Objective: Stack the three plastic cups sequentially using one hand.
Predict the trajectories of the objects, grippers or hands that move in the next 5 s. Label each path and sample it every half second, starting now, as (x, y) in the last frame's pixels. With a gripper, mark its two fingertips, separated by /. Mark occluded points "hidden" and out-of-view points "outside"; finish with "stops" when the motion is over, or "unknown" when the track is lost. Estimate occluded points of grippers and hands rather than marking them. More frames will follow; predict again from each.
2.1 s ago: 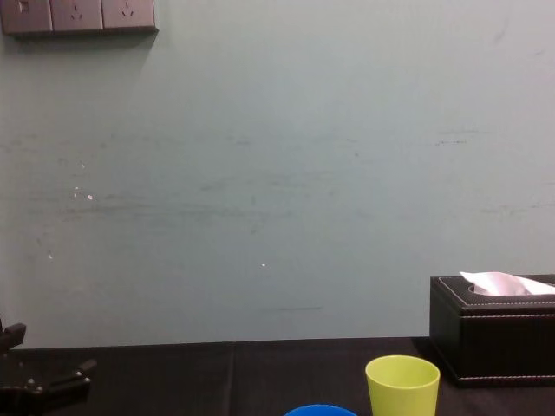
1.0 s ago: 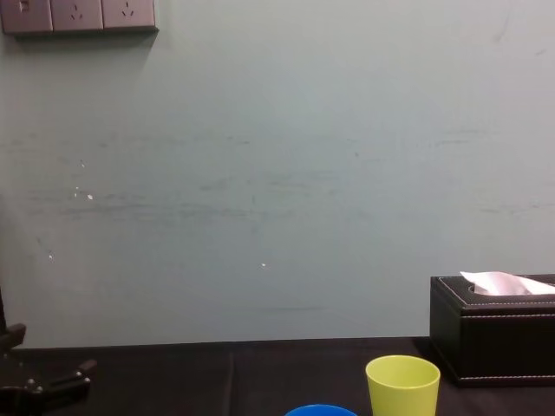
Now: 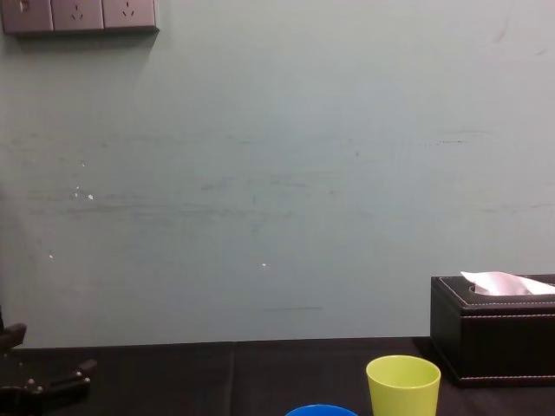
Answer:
purple plastic cup: hidden hidden hidden (498, 364) (452, 315) (426, 309) (413, 316) (408, 324) (407, 331) (408, 339) (404, 386)
right gripper: outside outside outside (463, 358)/(502, 335) (418, 306)/(452, 288) (393, 300)/(425, 282) (381, 308)/(413, 290) (376, 316)/(408, 298) (376, 323)/(408, 305) (376, 331)/(408, 312) (374, 333)/(422, 303)

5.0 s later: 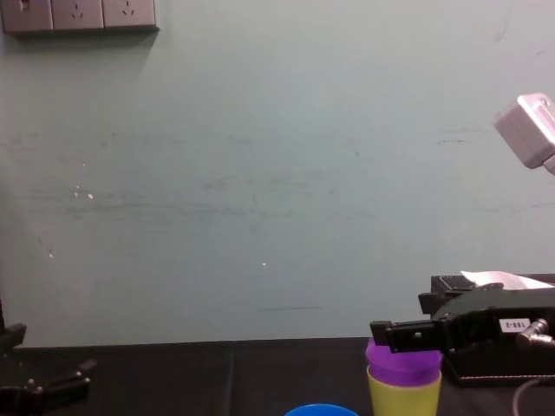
right gripper: (374, 333)/(422, 303) (373, 334)/(424, 303) (405, 362)/(452, 324) (439, 392)/(482, 348) (444, 414)/(475, 397) outside outside outside outside outside outside

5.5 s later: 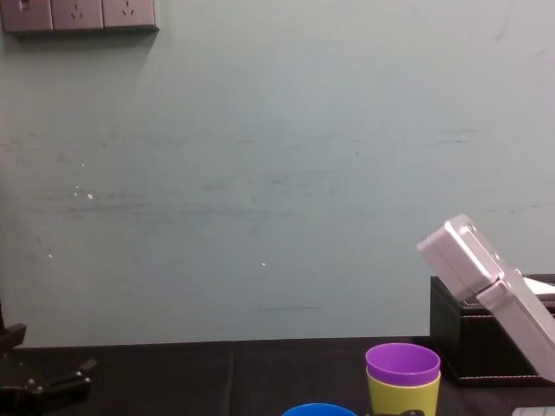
blue plastic cup: (319, 413) (324, 411) (329, 409) (334, 407) (358, 368) (382, 329) (403, 299) (406, 305) (404, 315) (404, 330) (404, 353)
right gripper: (299, 414)/(330, 414) (304, 414)/(335, 414) (308, 414)/(340, 414) (312, 414)/(345, 413) (333, 372)/(366, 364) (354, 327)/(387, 315) (372, 293)/(405, 276) (377, 299)/(409, 282) (375, 309)/(407, 291) (374, 320)/(408, 300) (372, 322)/(414, 299)

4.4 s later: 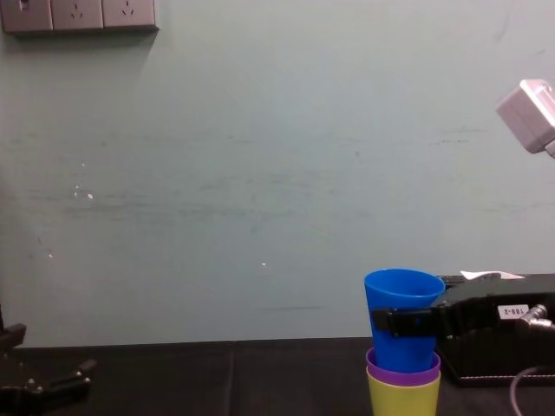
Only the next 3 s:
blue plastic cup: (404, 325) (404, 348) (403, 372) (403, 381) stops
right gripper: (375, 319)/(407, 301) (372, 322)/(412, 299) (370, 325)/(418, 297) (385, 318)/(436, 291) (449, 322)/(502, 294) (505, 350)/(549, 318) (520, 366)/(553, 333)

